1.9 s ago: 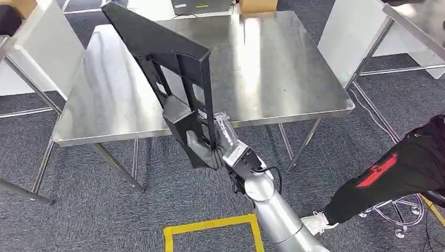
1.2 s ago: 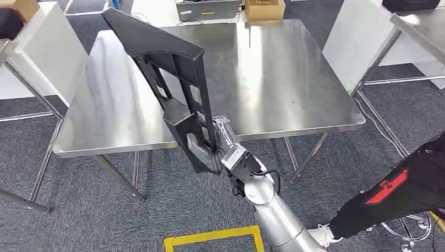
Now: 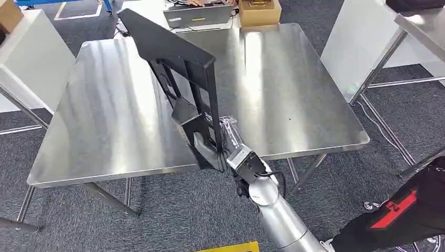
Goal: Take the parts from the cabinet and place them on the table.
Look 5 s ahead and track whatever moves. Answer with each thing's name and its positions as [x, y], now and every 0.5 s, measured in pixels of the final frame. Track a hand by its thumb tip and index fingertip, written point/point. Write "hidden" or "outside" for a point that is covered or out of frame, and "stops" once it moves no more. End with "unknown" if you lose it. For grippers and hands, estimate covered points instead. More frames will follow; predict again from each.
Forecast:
black plastic panel: [182, 86] [178, 87] [174, 88] [160, 97] [150, 107] [196, 112] [245, 118] [256, 119] stops
right robot hand: [196, 134]/[204, 115] [194, 134]/[202, 115] [193, 134]/[200, 115] [187, 131]/[190, 115] [168, 117]/[162, 107] [197, 117]/[195, 107] [234, 121]/[240, 111] [216, 118]/[221, 97] [183, 113]/[185, 80] [150, 109]/[150, 62] [161, 105]/[159, 46]

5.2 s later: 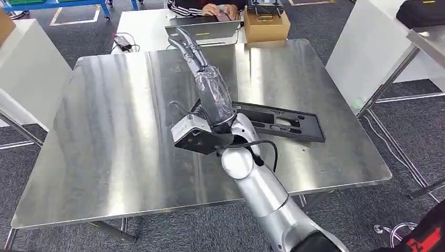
black plastic panel: [257, 120] [256, 120] [254, 119] [242, 111] [239, 101] [240, 90] [246, 81] [244, 72] [244, 63] [246, 53] [247, 43]
right robot hand: [171, 103]/[169, 39] [276, 149]/[209, 82] [268, 161]/[207, 110] [259, 165]/[204, 120] [253, 168]/[200, 125] [250, 168]/[199, 127] [248, 168]/[198, 129] [245, 167]/[195, 129] [245, 165]/[198, 126] [247, 163]/[205, 123] [259, 173]/[228, 135]

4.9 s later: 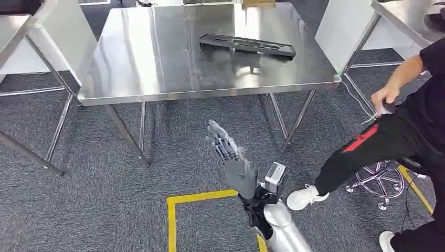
black plastic panel: [248, 46] [246, 36] [245, 26] [235, 20] [229, 12] [222, 8] [202, 5] [162, 6] [121, 6] [71, 16] [19, 32]
right robot hand: [249, 162]/[210, 120] [286, 203]/[278, 175] outside outside outside outside outside outside outside outside outside
human hand on the left: [388, 103]/[379, 113] [350, 113]/[346, 112] [348, 102]/[346, 101] [338, 94]/[335, 92] [328, 84]/[326, 83] [318, 75]/[316, 74] [299, 66]/[297, 66] [265, 58]/[263, 58] [232, 50]/[229, 50] [193, 50]/[191, 50] [152, 56]/[149, 56]
human hand on the right: outside outside outside outside outside outside [393, 100]/[395, 104] [353, 83]/[355, 87] [313, 67]/[316, 70] [273, 56]/[275, 58] [231, 52]/[234, 55]

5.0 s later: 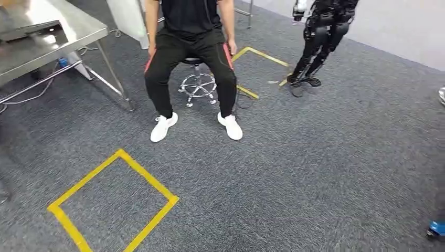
black plastic panel: [19, 32] [0, 38] hidden hidden hidden hidden hidden hidden hidden hidden hidden
human hand on the left: [152, 56]/[149, 56] [115, 60]/[113, 61] [68, 74]/[65, 76] [29, 88]/[26, 90] outside outside outside outside outside outside outside
human hand on the right: [231, 52]/[234, 55] [196, 50]/[199, 53] [153, 54]/[158, 57] [112, 62]/[117, 65] [66, 78]/[72, 82] [19, 95]/[26, 99] outside outside outside outside outside

